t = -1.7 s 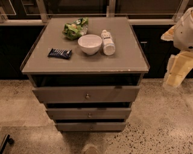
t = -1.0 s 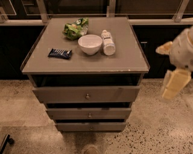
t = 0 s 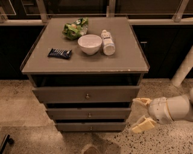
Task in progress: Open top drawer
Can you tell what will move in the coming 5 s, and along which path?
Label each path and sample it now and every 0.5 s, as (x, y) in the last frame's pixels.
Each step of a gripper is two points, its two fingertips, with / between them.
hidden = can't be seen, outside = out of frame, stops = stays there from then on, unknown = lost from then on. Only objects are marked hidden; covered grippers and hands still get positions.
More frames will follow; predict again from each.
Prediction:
robot gripper: (133, 100)/(132, 131) (131, 106)/(131, 123) (128, 113)/(129, 116) (127, 106)/(128, 108) (125, 92)/(125, 94) (122, 86)/(123, 88) (120, 86)/(120, 88) (116, 85)/(116, 87) (111, 81)/(111, 82) (111, 77)/(111, 79) (113, 77)/(112, 78)

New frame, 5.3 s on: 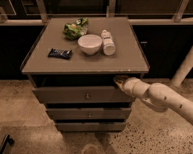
gray top drawer: (87, 90) (87, 90) (87, 90) (87, 90) (87, 91) (86, 92) (86, 93) stops
robot gripper: (114, 78)/(114, 79) (114, 78)/(114, 79) (114, 79)/(113, 80) (113, 79)/(113, 81) (113, 80)/(112, 82) (112, 81)/(112, 83) (112, 83)/(112, 85) (113, 80)/(113, 82) (110, 82)/(110, 84) (110, 83)/(110, 85) (110, 85)/(110, 86)

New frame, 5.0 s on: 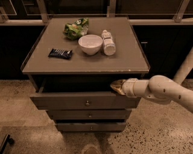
gray top drawer: (86, 94) (86, 99) (86, 99) (86, 100) (85, 102) (85, 105) (85, 107) stops
robot gripper: (110, 85)/(110, 86) (111, 91)/(111, 93) (109, 91)/(109, 93) (108, 93)/(108, 95) (109, 96)/(109, 98) (110, 99)/(110, 100) (110, 102)/(110, 104) (112, 101)/(112, 103) (114, 98)/(114, 100) (115, 96)/(112, 101) (119, 92)/(109, 106)

